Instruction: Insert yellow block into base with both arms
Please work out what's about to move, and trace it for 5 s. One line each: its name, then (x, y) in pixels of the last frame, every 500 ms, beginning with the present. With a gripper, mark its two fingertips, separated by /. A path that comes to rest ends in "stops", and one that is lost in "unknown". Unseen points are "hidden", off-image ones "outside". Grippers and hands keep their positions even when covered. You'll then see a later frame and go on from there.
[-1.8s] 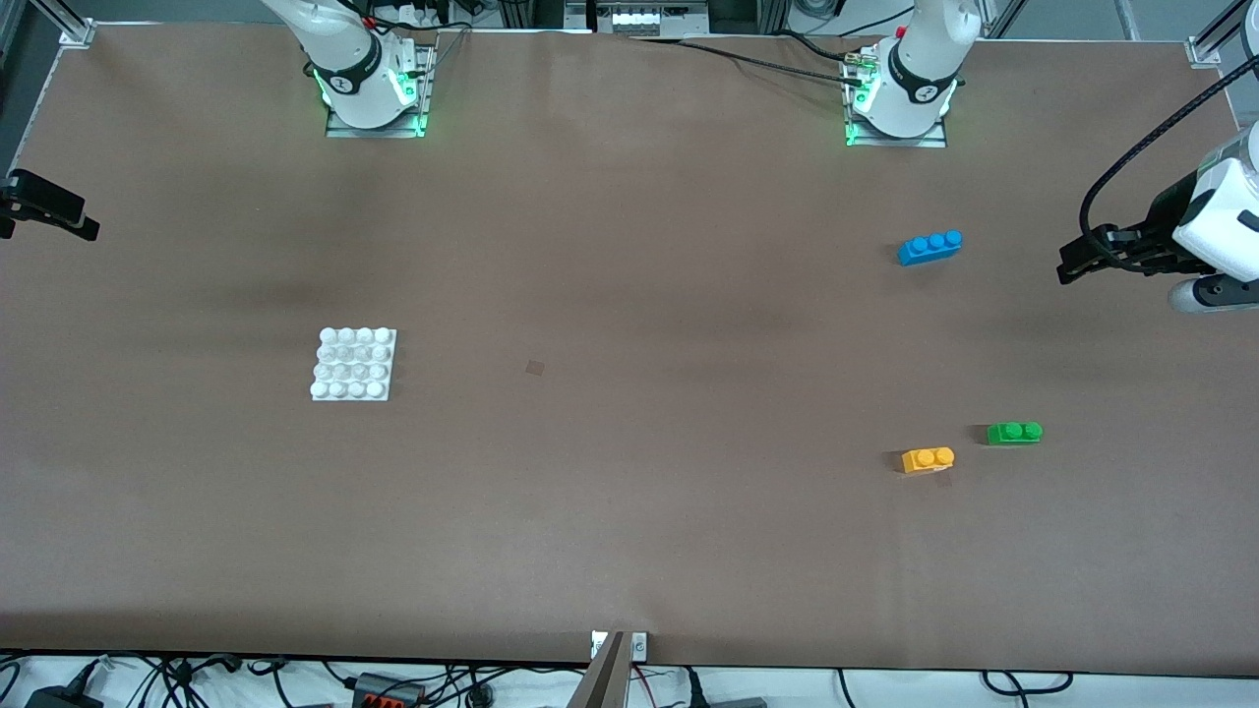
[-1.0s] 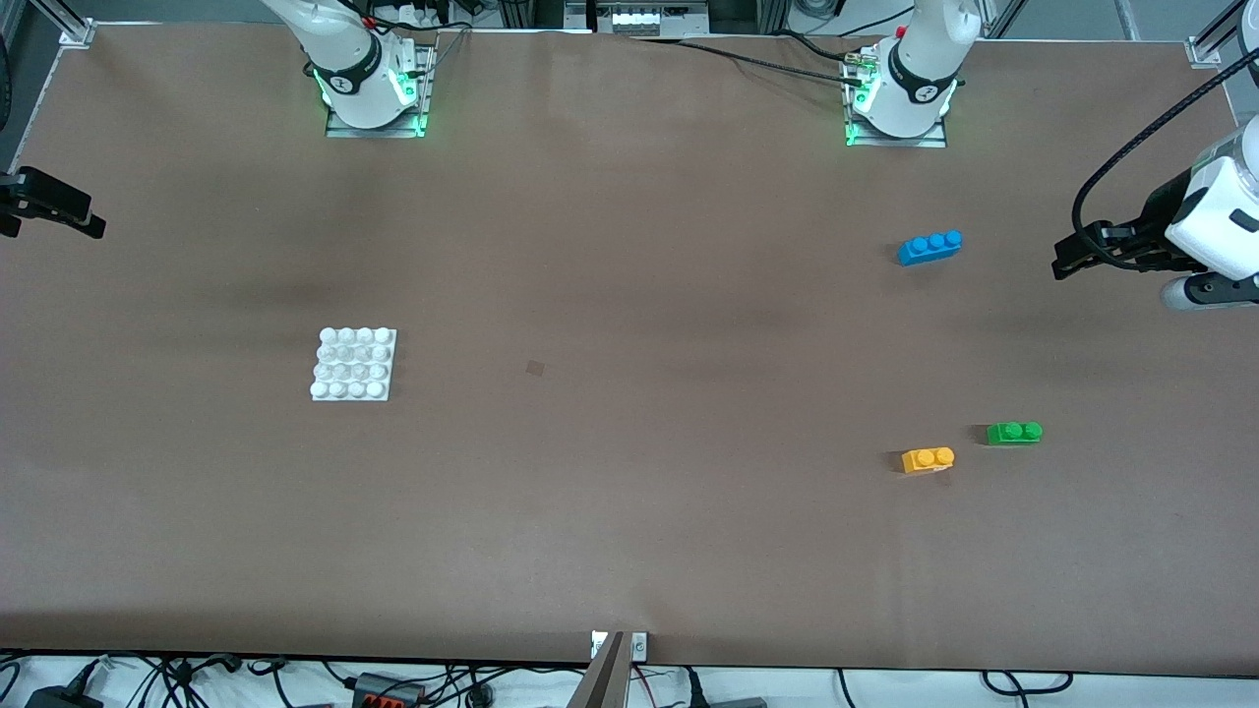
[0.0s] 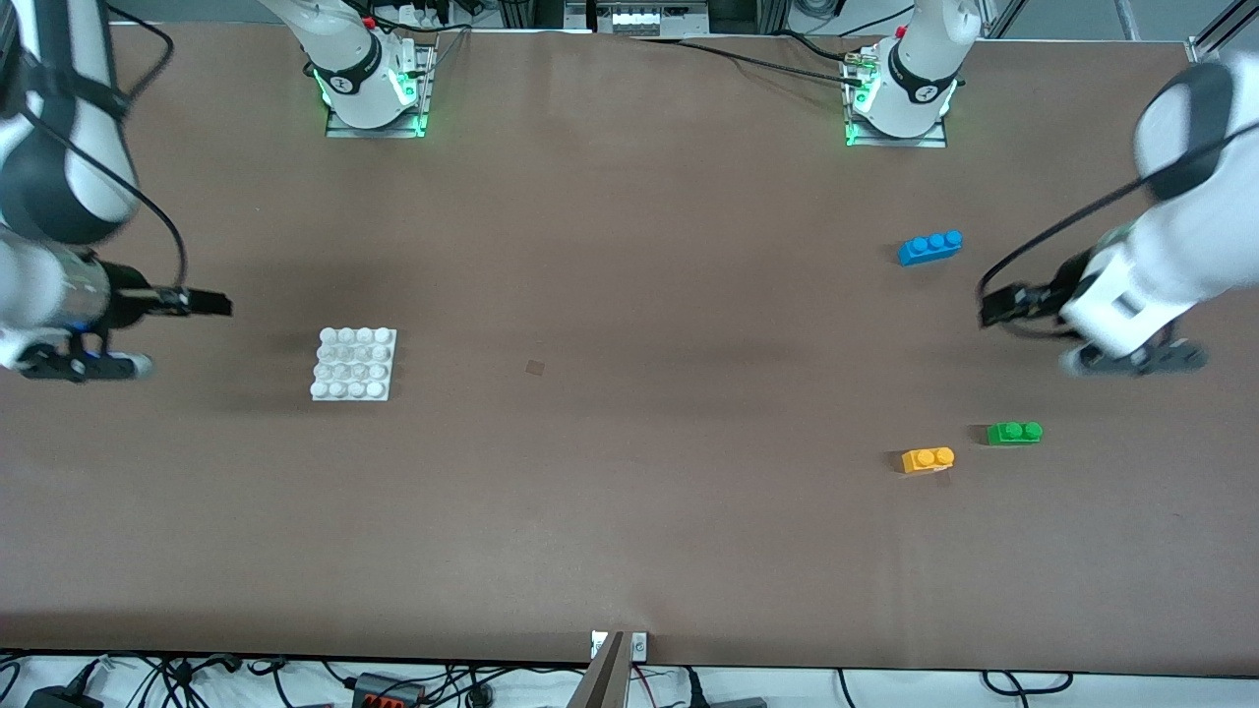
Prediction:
white studded base: (354, 364) (354, 364) (354, 364) (354, 364) (354, 364) (354, 364) (354, 364) (354, 364) (356, 364) (383, 362) (430, 364)
robot's left gripper: (983, 321)/(1051, 319) (928, 406)/(986, 404) (908, 437)/(961, 434) (905, 449)/(958, 446) (902, 457)/(954, 454) stops
robot's right gripper: (164, 306)/(225, 307) (230, 361)/(286, 362) (303, 371)/(354, 369) (307, 364)/(355, 362) (313, 364)/(347, 363) (315, 364)/(344, 363) (315, 364)/(346, 363) (315, 364)/(347, 363) (329, 364)/(361, 362) (351, 364)/(381, 361) (408, 366)/(436, 363)

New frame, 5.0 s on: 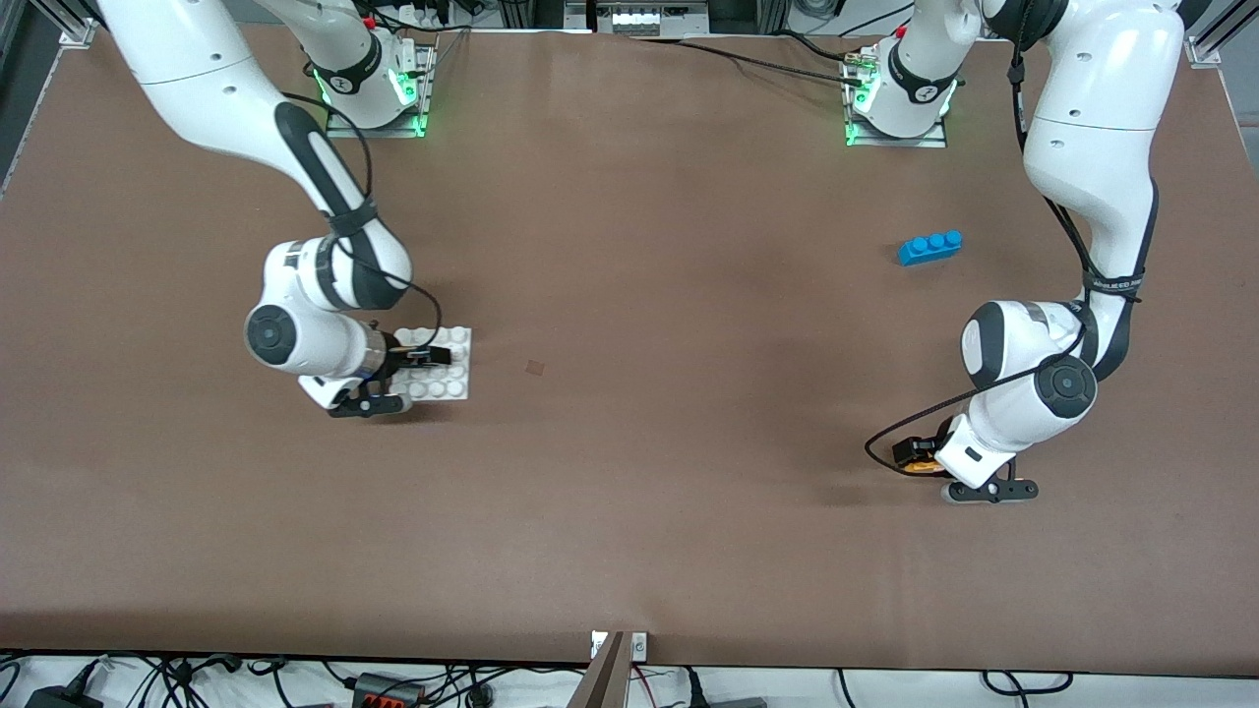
white studded base: (431, 364) (500, 370) (558, 372) (604, 372) (623, 371) stops
yellow block: (929, 460) (929, 460) (929, 460) (927, 460) hidden hidden hidden hidden hidden hidden (635, 348)
robot's left gripper: (899, 463)/(950, 461) (904, 463)/(947, 464) (906, 464)/(944, 465) (906, 465)/(943, 466) (898, 451)/(936, 454) (877, 426)/(917, 425) (787, 392)/(827, 389) (687, 359)/(728, 358) (618, 352)/(657, 348) stops
robot's right gripper: (408, 366)/(436, 363) (475, 372)/(503, 367) (535, 376)/(563, 372) (580, 375)/(612, 371) (608, 373)/(645, 366) (521, 377)/(577, 369) (261, 355)/(328, 345) (100, 323)/(174, 319) (26, 238)/(104, 239) (47, 222)/(121, 222) (46, 227)/(122, 228)

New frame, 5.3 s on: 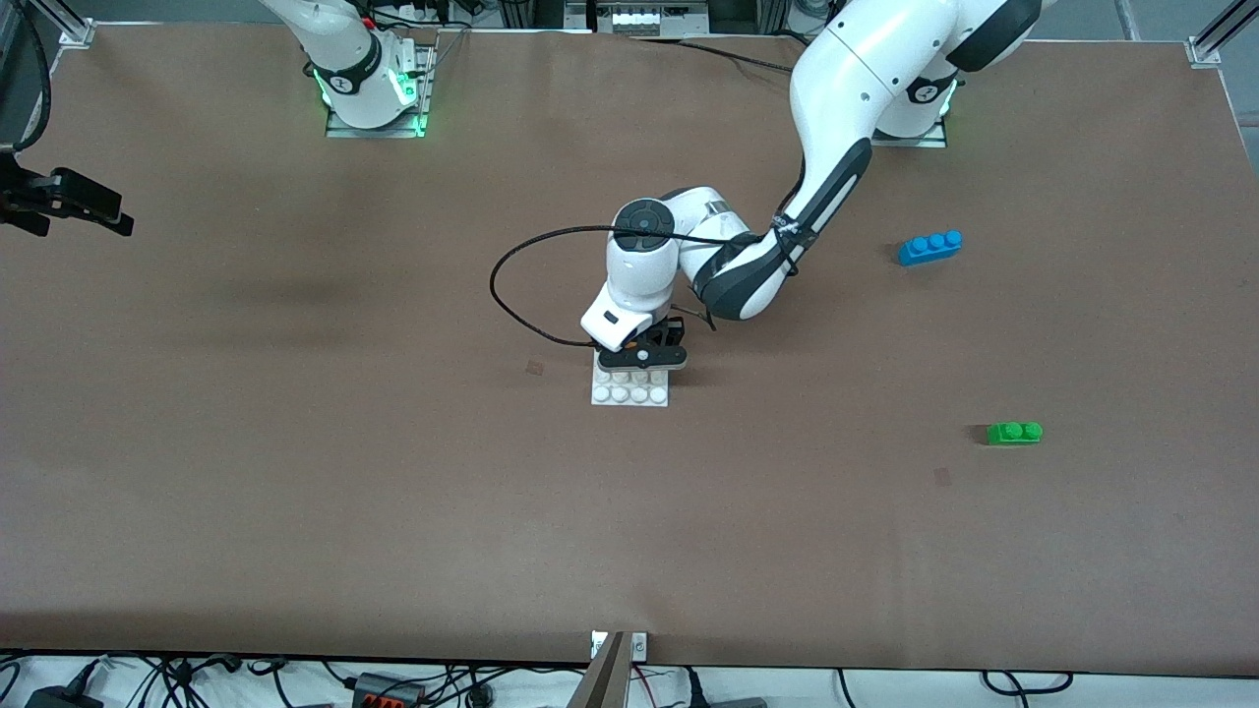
robot's left gripper: (615, 355)/(652, 354) (612, 354)/(649, 354) (610, 360)/(659, 358) (669, 396)/(726, 387) (747, 402)/(808, 394) (886, 399)/(950, 396) (934, 338)/(1004, 331) (1014, 289)/(1094, 287) (1041, 289)/(1122, 285) (1022, 290)/(1101, 281) (1022, 271)/(1098, 262)

